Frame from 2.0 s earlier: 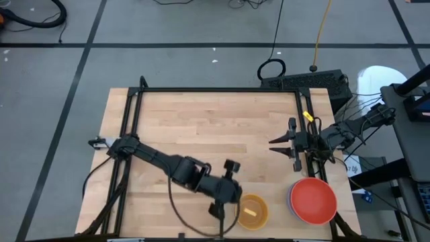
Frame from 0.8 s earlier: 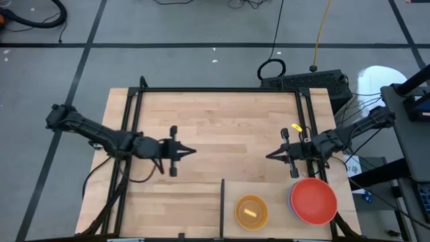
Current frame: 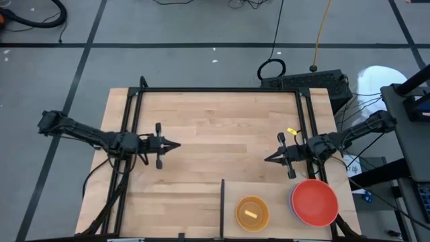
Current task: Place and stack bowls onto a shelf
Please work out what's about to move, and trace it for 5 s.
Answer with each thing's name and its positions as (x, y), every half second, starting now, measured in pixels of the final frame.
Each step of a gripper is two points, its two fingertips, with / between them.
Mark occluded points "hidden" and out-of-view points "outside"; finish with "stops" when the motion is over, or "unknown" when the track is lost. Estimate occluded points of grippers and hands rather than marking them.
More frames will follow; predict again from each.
robot's left gripper: (181, 146)/(181, 146) (176, 146)/(176, 146) (175, 146)/(175, 146) (175, 146)/(175, 146) (175, 145)/(175, 146) (175, 145)/(175, 145) (175, 145)/(175, 145) (175, 146)/(175, 146) (175, 145)/(175, 145) (171, 143)/(171, 143) (168, 142)/(168, 142)
robot's right gripper: (265, 160)/(265, 160) (266, 160)/(266, 160) (267, 161)/(267, 161) (272, 159)/(272, 159) (270, 151)/(270, 151) (269, 144)/(269, 144) stops

